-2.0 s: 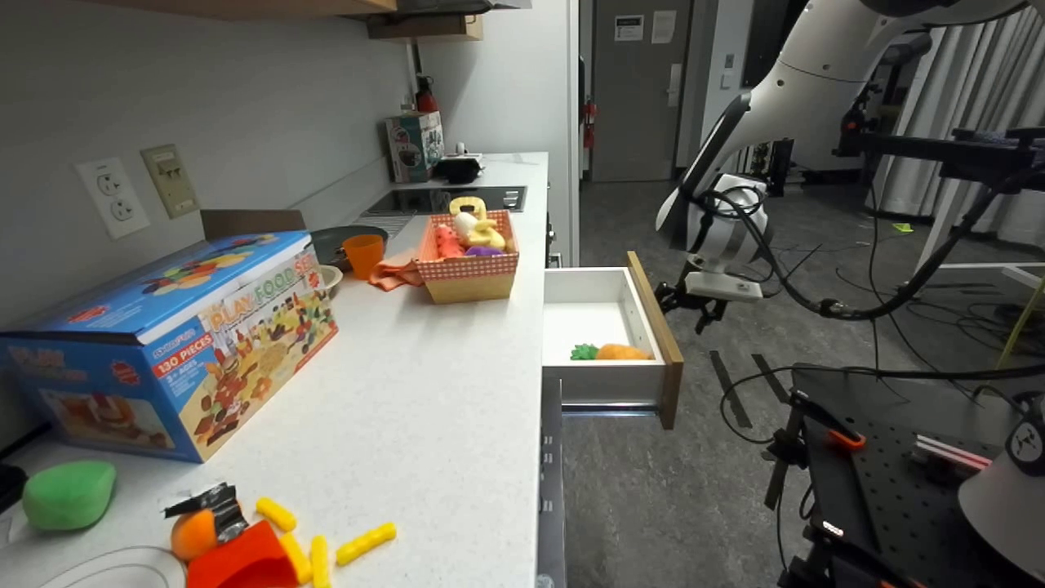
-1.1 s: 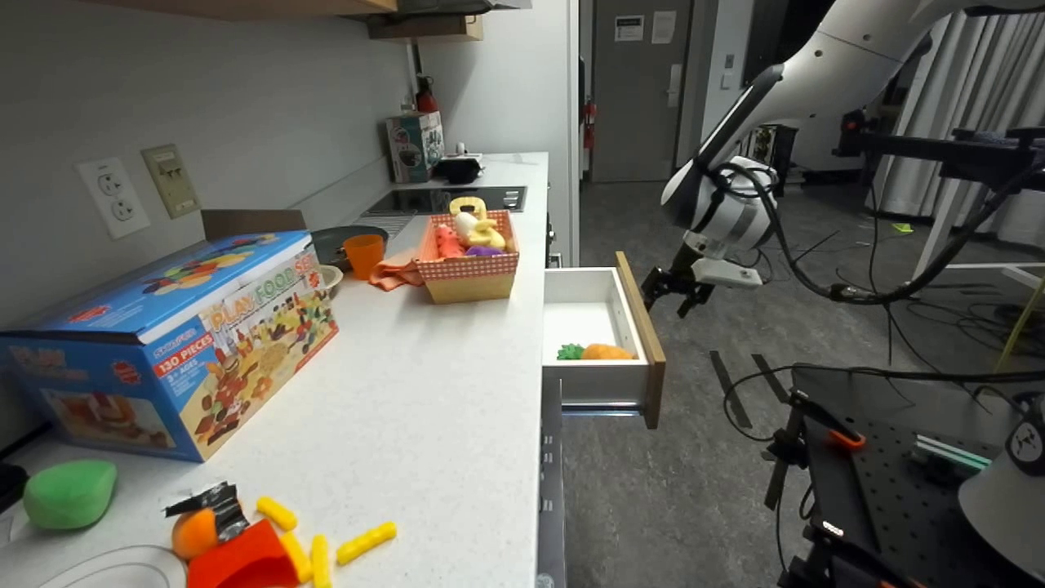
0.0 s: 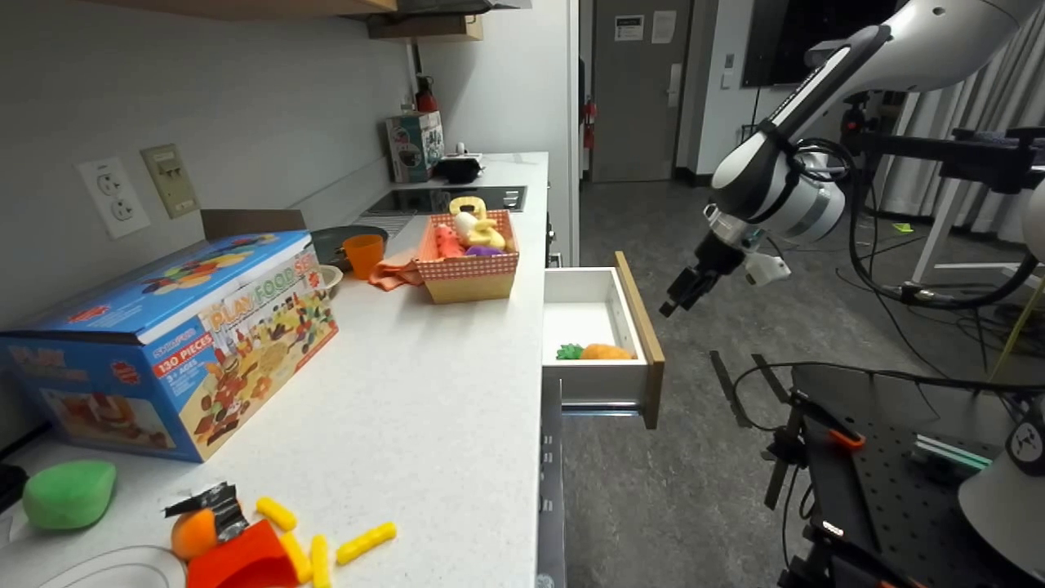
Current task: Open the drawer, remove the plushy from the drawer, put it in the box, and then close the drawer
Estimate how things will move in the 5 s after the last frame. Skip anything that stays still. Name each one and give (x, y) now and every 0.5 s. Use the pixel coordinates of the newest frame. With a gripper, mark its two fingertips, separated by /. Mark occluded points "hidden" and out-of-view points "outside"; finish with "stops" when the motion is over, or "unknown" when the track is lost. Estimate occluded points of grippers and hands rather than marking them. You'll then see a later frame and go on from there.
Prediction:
gripper: (683, 306)/(665, 313) (655, 287)/(644, 300) (626, 285)/(622, 306) (627, 291)/(622, 311) (619, 296)/(612, 320) (619, 302)/(611, 327) (633, 305)/(627, 333) (633, 308)/(628, 337) (634, 308)/(629, 337) (650, 282)/(648, 315) (641, 278)/(644, 313)

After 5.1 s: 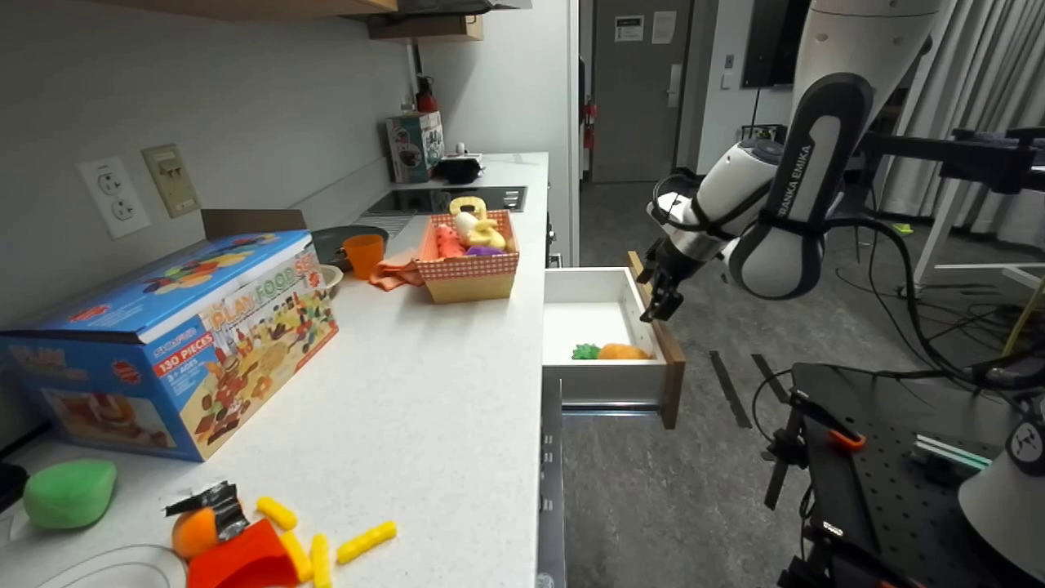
white drawer with wooden front: (611, 336) (611, 336) (624, 336) (637, 336) stops
pineapple plush toy: (614, 354) (614, 354) (637, 354) (660, 354) stops
gripper: (638, 283)/(643, 319) (638, 292)/(644, 328) (671, 290)/(681, 325) (679, 290)/(699, 326) (680, 291)/(699, 327) (665, 279)/(683, 315) (652, 286)/(672, 322) (598, 307)/(621, 344) (577, 291)/(598, 328) (602, 306)/(614, 341) (610, 289)/(614, 322)

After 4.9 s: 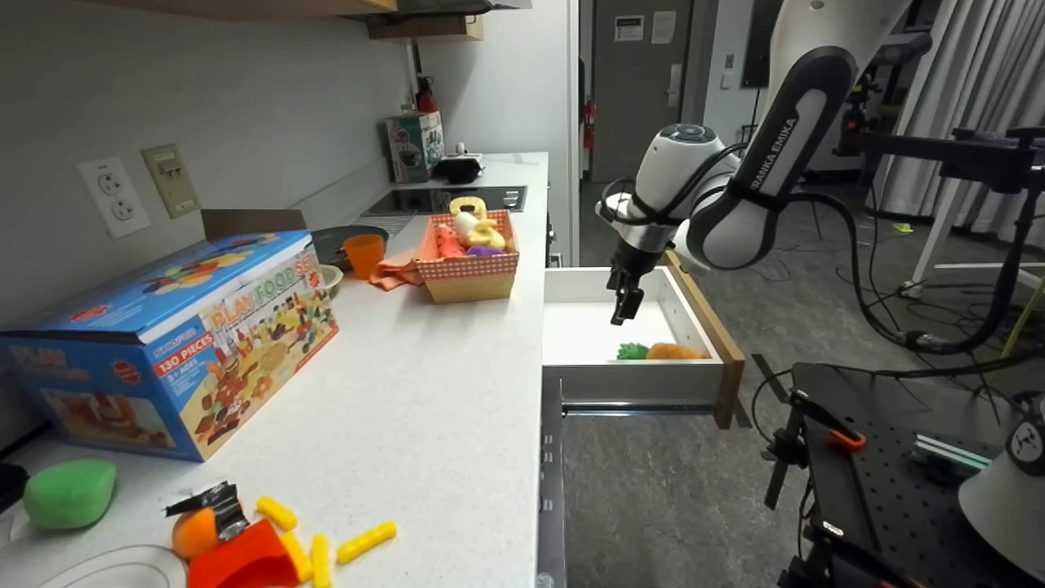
pineapple plush toy: (663, 354) (663, 354) (663, 354) (665, 353) (668, 348) (663, 339) (632, 283) (604, 255) (601, 253) (579, 221) (506, 157)
gripper: (610, 289)/(614, 322) (619, 302)/(620, 333) (636, 319)/(633, 348) (654, 347)/(650, 376) (657, 344)/(654, 362) (641, 321)/(640, 323) (624, 259)/(623, 261) (598, 223)/(597, 226) (595, 226)/(594, 229) (576, 193)/(575, 195) (502, 110)/(500, 113)

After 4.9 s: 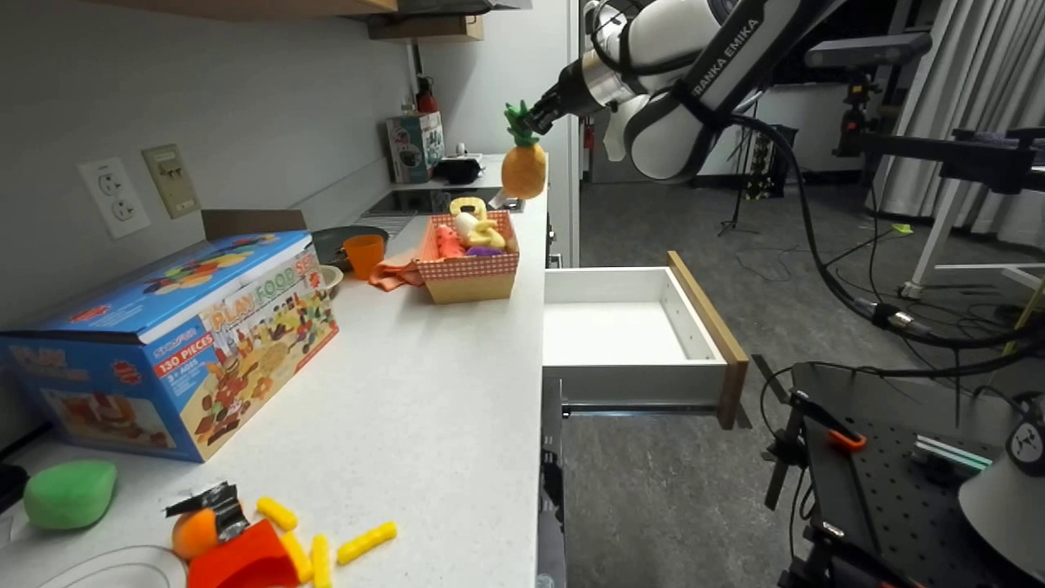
pineapple plush toy: (522, 158) (464, 154) (449, 167) (445, 193) (441, 220) (439, 230) stops
gripper: (522, 121)/(520, 123) (457, 113)/(455, 116) (443, 126)/(441, 129) (454, 123)/(443, 137) (479, 74)/(454, 104) (539, 130)/(522, 162) (608, 206)/(598, 238) (631, 208)/(625, 242) (650, 226)/(648, 261) (691, 256)/(696, 289) (721, 280)/(730, 310)

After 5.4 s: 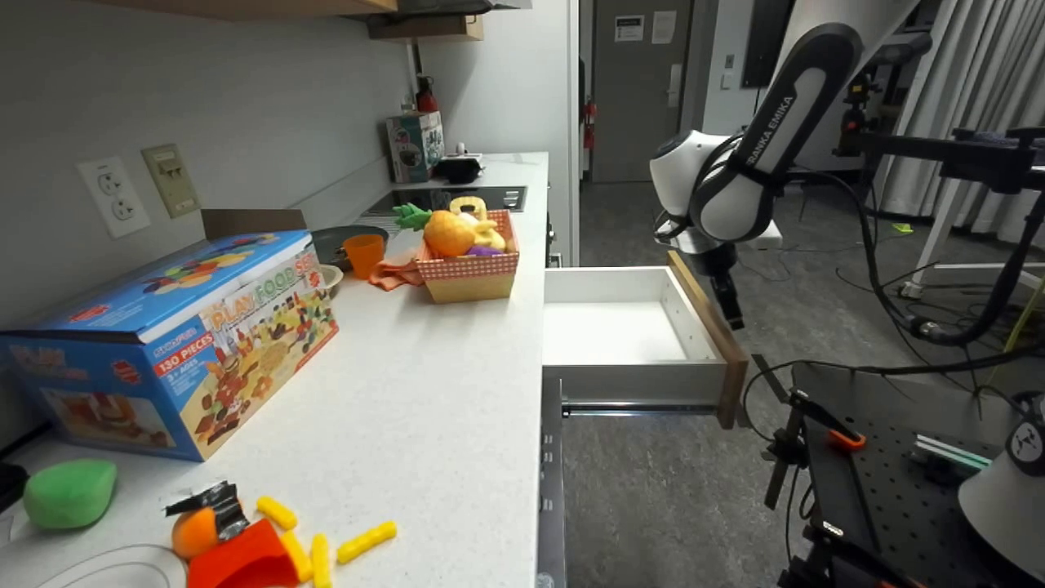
white drawer with wooden front: (640, 336) (614, 336) (589, 336) (568, 336) (567, 336) (566, 336) (562, 336) (556, 336) (550, 335) stops
gripper: (727, 296)/(736, 325) (712, 310)/(721, 336) (646, 306)/(652, 332) (576, 284)/(576, 310) (577, 272)/(579, 299) (593, 286)/(597, 313) (584, 310)/(587, 337) (567, 311)/(564, 336) (557, 294)/(552, 319) (572, 236)/(567, 264) (591, 183)/(585, 214)

